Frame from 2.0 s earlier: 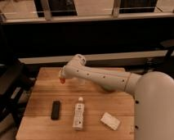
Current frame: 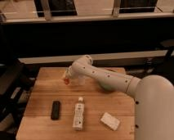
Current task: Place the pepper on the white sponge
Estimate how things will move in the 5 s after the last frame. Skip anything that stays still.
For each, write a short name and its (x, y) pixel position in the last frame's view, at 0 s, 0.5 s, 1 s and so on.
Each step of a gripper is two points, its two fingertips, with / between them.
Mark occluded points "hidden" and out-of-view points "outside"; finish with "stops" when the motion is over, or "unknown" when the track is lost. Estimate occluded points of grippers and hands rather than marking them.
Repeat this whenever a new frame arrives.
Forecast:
red pepper: (66, 79) (68, 78) (69, 77) (72, 79) (75, 80) (79, 81) (82, 83) (84, 85) (87, 87) (90, 90) (93, 92)
clear plastic cup: (81, 77) (81, 77) (83, 76) (83, 75) (84, 75) (84, 75) (84, 74) stops
robot's right gripper: (70, 80)/(64, 79) (71, 79)/(66, 78) (73, 78)/(67, 77) (70, 78)/(69, 78) (70, 82)/(69, 82) (81, 84)/(80, 84) (83, 84)/(82, 84) (87, 83)/(86, 83) (86, 83)/(85, 83) (88, 92)/(87, 92) (93, 93)/(91, 93)

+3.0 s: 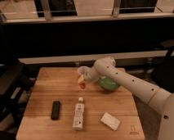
red pepper: (82, 83) (84, 85) (87, 87) (90, 90) (93, 92) (95, 94) (98, 97) (101, 99) (104, 101) (107, 104) (109, 106)
robot's right gripper: (83, 84)/(82, 84) (87, 83)/(86, 83) (86, 83)/(85, 83) (88, 92)/(87, 92) (93, 93)/(91, 93) (93, 93)/(87, 93) (93, 92)/(91, 91) (95, 93)/(93, 93) (102, 100)/(100, 100) (110, 106)/(108, 106) (112, 107)/(110, 107)

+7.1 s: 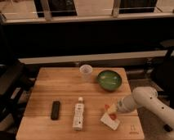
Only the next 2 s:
red pepper: (111, 112) (112, 117) stops
robot's right gripper: (113, 114)/(112, 114) (115, 119)/(112, 119) (120, 120)/(109, 120) (121, 120)/(108, 121) (117, 119)/(110, 119)

